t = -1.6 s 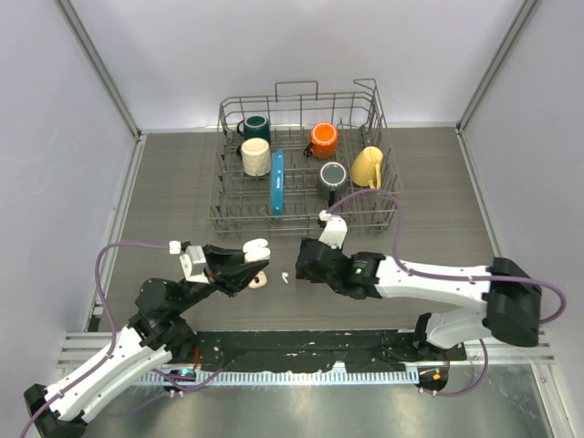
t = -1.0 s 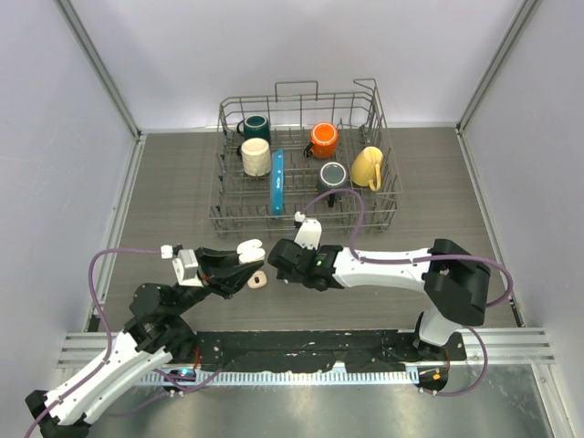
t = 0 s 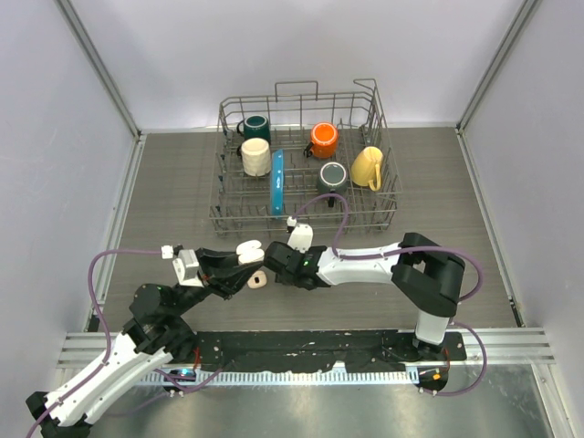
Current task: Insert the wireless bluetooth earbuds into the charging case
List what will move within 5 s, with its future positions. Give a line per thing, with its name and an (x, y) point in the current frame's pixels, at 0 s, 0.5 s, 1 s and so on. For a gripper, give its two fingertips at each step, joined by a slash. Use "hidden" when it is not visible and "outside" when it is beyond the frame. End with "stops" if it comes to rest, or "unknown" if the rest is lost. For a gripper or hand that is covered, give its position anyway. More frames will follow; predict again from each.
robot's right gripper: (281, 274)/(292, 275) (283, 274)/(290, 274) (282, 273)/(290, 274) (283, 272)/(291, 272) (284, 272)/(290, 272) (303, 268)/(309, 268) (312, 252)/(318, 253) (319, 241)/(324, 242) (320, 236)/(326, 238) (322, 232)/(328, 234) (321, 225)/(327, 228)

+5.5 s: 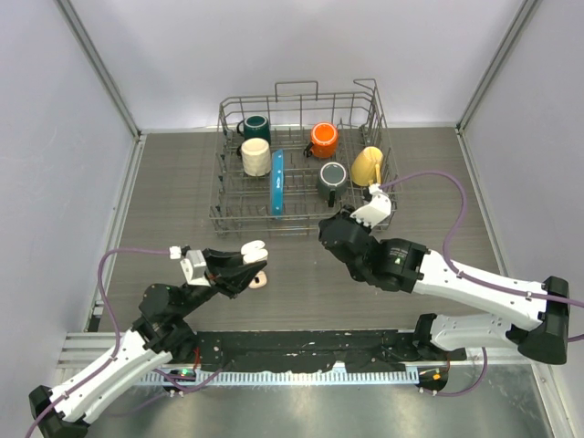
white charging case: (255, 252) (253, 250) (253, 248) (253, 246) (252, 243) (250, 241) (250, 241) (252, 241) (253, 242) (258, 240) (260, 239)
white earbud: hidden (323, 224) (323, 223) (324, 221) (326, 221) (321, 220) (311, 219) (304, 218) (292, 218) (274, 226) hidden
robot's left gripper: (261, 252)/(265, 260) (260, 250)/(264, 257) (258, 247)/(263, 254) (259, 246)/(264, 252) (258, 244)/(263, 250) (257, 242)/(262, 248) (258, 241)/(263, 247) (258, 241)/(263, 247) (259, 241)/(264, 247) (266, 241)/(271, 247) (267, 239)/(272, 245)
robot's right gripper: (323, 223)/(328, 225) (324, 218)/(330, 221) (327, 214)/(332, 216) (332, 213)/(338, 215) (333, 213)/(338, 215) (325, 211)/(329, 213) (315, 212)/(319, 214) (309, 209)/(313, 211) (294, 209)/(298, 210) (275, 218)/(279, 218) (260, 231)/(265, 231)

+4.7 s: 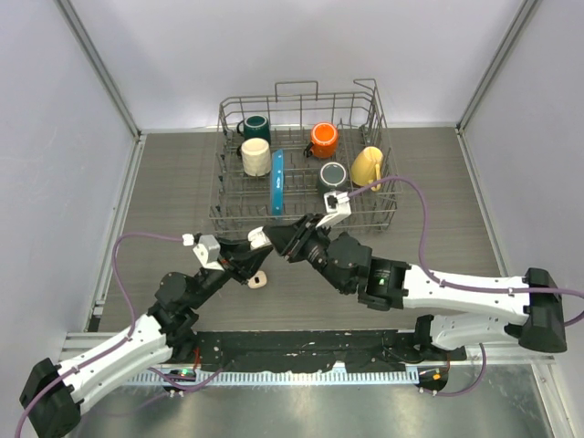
robot's right gripper: (265, 228)/(270, 227) (259, 228)/(264, 228) (255, 232)/(261, 231) (254, 233)/(260, 232) (255, 234)/(261, 233) (257, 231)/(263, 230) (260, 226)/(266, 225) (256, 226)/(262, 225) (252, 228)/(258, 227) (254, 232)/(260, 231) (255, 237)/(260, 236)

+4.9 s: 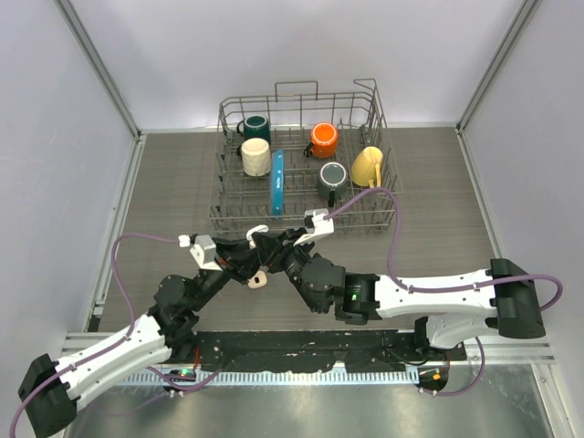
white charging case: (258, 237) (259, 238) (256, 237) (261, 245) (269, 252) (272, 257) (277, 260) (279, 263) (290, 265) (300, 266) (304, 277)
robot's left gripper: (264, 236)/(269, 242) (265, 238)/(270, 244) (264, 237)/(269, 244) (267, 245)/(272, 251) (277, 253)/(281, 261) (279, 258)/(282, 266) (282, 261)/(285, 269) (283, 260)/(287, 267) (285, 250)/(289, 254) (302, 270)/(307, 270) (305, 283)/(311, 282)
robot's right gripper: (255, 234)/(260, 233) (256, 240)/(262, 238) (248, 237)/(270, 231) (274, 212)/(299, 211) (302, 220)/(326, 223) (295, 216)/(322, 219) (278, 228)/(304, 229) (274, 249)/(297, 248) (303, 239)/(328, 244) (336, 231)/(360, 242) (336, 231)/(361, 243)

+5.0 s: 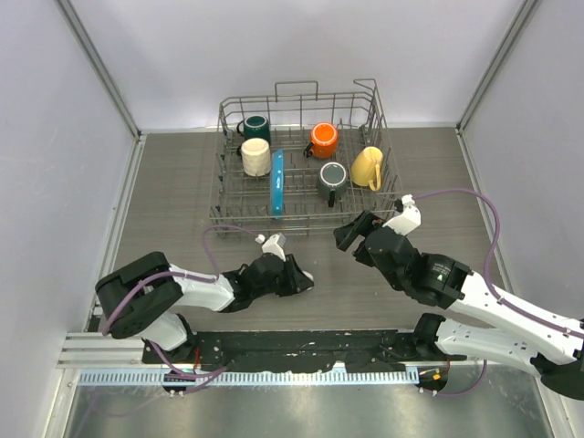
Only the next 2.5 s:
robot's left gripper: (306, 282)/(311, 281) (295, 280)/(307, 277) (261, 268)/(289, 267) (220, 245)/(252, 245) (197, 229)/(227, 222) (193, 240)/(222, 229)
robot's right gripper: (336, 231)/(361, 243) (337, 231)/(362, 242) (341, 230)/(366, 241) (382, 223)/(414, 238) (397, 219)/(426, 237) (394, 216)/(422, 235)

